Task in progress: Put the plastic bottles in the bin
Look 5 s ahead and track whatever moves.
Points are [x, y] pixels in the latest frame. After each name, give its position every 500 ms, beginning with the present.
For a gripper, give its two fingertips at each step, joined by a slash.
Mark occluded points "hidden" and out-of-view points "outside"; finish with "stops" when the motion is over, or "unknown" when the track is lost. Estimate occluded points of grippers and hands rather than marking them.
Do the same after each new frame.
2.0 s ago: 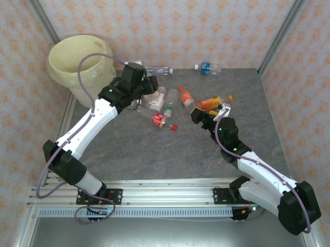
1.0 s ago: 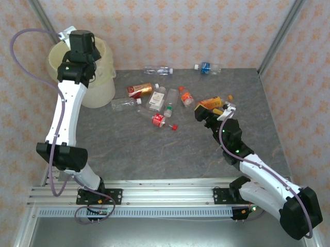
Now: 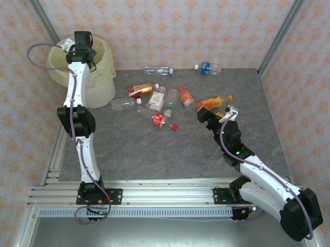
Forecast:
robot's left gripper: [79, 62]/[85, 52] [82, 63]/[90, 50] [82, 61]/[91, 45] [79, 54]/[92, 38] [103, 79]/[120, 67] [114, 109]/[126, 94] [124, 116]/[130, 100] [121, 113]/[122, 97] [120, 115]/[122, 100] [119, 116]/[121, 104] [113, 113]/[116, 103]
robot's right gripper: [203, 107]/[217, 113] [204, 107]/[218, 113] [204, 107]/[218, 114] [204, 108]/[218, 115] [205, 111]/[219, 119] [205, 112]/[219, 120] [208, 114]/[221, 122] [211, 116]/[224, 125] [211, 118]/[225, 126] [210, 119]/[224, 126] [201, 123]/[217, 127]

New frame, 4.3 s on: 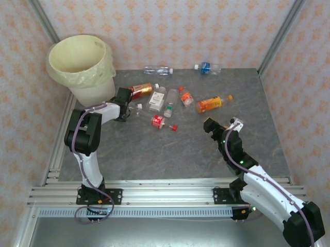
unlabelled clear bottle with white cap: [126, 107] [123, 106] [122, 103] [122, 98] [115, 88] [99, 72] [82, 57] [77, 56] hidden hidden hidden
robot's left gripper: [120, 116]/[121, 103] [115, 116]/[117, 106] [111, 106]/[115, 96] [114, 99]/[121, 91] [109, 81]/[120, 75] [88, 58]/[99, 51] [69, 49]/[79, 41] [63, 50]/[73, 43] [61, 63]/[75, 55] [61, 56]/[78, 44] [90, 60]/[105, 46]
robot's right gripper: [210, 118]/[224, 126] [207, 120]/[222, 126] [194, 126]/[210, 127] [189, 124]/[204, 124] [189, 122]/[204, 122] [190, 121]/[206, 122] [193, 119]/[208, 121] [193, 121]/[209, 122] [191, 121]/[207, 123] [189, 122]/[205, 123] [205, 110]/[219, 119]

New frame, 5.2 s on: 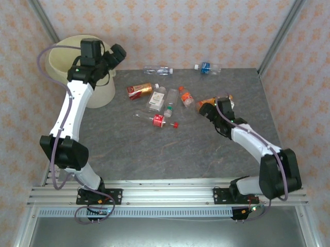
cola bottle with red label and cap: [156, 120] [156, 120] [156, 120] [155, 121] [152, 123] [148, 122] [141, 113] [135, 104] [124, 89] [96, 52] [75, 41]
robot's left gripper: [107, 66]/[121, 52] [132, 110]/[144, 97] [139, 124]/[148, 109] [140, 125]/[148, 112] [140, 125]/[147, 116] [138, 122]/[145, 116] [137, 115]/[144, 110] [132, 103]/[139, 99] [114, 77]/[122, 74] [78, 37]/[90, 33] [55, 22]/[67, 19]
robot's right gripper: [205, 109]/[219, 118] [200, 107]/[213, 118] [204, 115]/[217, 126] [210, 115]/[224, 126] [211, 117]/[225, 128] [211, 118]/[225, 129] [204, 114]/[218, 121] [190, 115]/[204, 116] [185, 114]/[199, 115] [184, 111]/[198, 112] [185, 110]/[199, 111]

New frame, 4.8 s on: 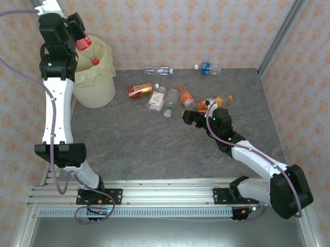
cola bottle with red label and cap: [80, 38] [67, 47] [64, 55] [70, 62] hidden hidden hidden [82, 66] stops
robot's left gripper: [60, 20]/[72, 16] [46, 31]/[57, 27] [45, 43]/[56, 40] [47, 52]/[61, 46] [44, 56]/[60, 45] [61, 50]/[77, 37] [96, 62]/[113, 51] [105, 92]/[120, 81] [104, 104]/[119, 93] [108, 106]/[123, 95] [122, 104]/[137, 95]
robot's right gripper: [185, 111]/[199, 111] [186, 111]/[200, 112] [186, 110]/[200, 111] [186, 111]/[201, 112] [186, 111]/[201, 112] [189, 110]/[204, 115] [205, 105]/[219, 115] [203, 98]/[213, 112] [202, 101]/[210, 113] [206, 109]/[212, 117] [206, 112]/[213, 117]

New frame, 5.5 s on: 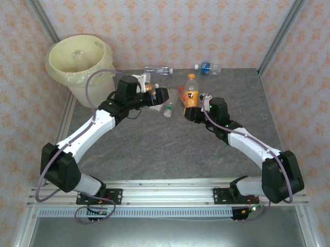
orange soda bottle with orange cap: [191, 98] [180, 100] [172, 100] [165, 99] [158, 98] [127, 78] [95, 57] [86, 55] [82, 58] [79, 60] [79, 60]
robot's left gripper: [154, 96]/[168, 93] [170, 98]/[185, 96] [172, 96]/[181, 94] [165, 94]/[174, 92] [152, 86]/[162, 84] [123, 68]/[135, 65] [75, 44]/[89, 39] [58, 35]/[71, 31] [65, 46]/[77, 42] [69, 61]/[82, 55] [66, 62]/[81, 53]
robot's right gripper: [186, 110]/[192, 110] [174, 115]/[180, 113] [171, 119]/[178, 115] [172, 117]/[187, 110] [184, 113]/[202, 109] [188, 111]/[206, 109] stops

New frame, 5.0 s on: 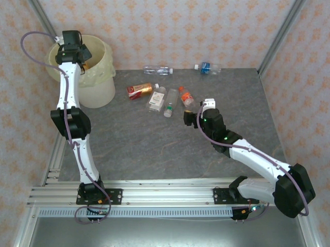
orange soda bottle with orange cap: [79, 60] [79, 62] [79, 63] [79, 63] [80, 63] [80, 63] [80, 63] [80, 63] [82, 63] [88, 64] [95, 65]
square clear bottle with white label: [157, 100] [157, 100] [157, 100] [157, 100] [157, 100] [157, 100] [157, 100] [157, 99] [157, 95] [157, 85] [156, 75]
robot's left gripper: [66, 62]/[81, 53] [65, 61]/[82, 50] [71, 56]/[87, 42] [118, 60]/[138, 54] [142, 82]/[160, 83] [144, 95]/[161, 97] [146, 106]/[162, 109] [148, 107]/[160, 111] [146, 103]/[159, 106] [146, 97]/[159, 100] [142, 86]/[157, 89]
robot's right gripper: [188, 111]/[207, 110] [190, 110]/[209, 110] [193, 108]/[212, 108] [195, 107]/[214, 109] [198, 108]/[217, 110] [200, 109]/[218, 112] [200, 109]/[219, 112] [201, 109]/[220, 112] [201, 109]/[220, 113] [192, 111]/[210, 111] [182, 111]/[198, 108]

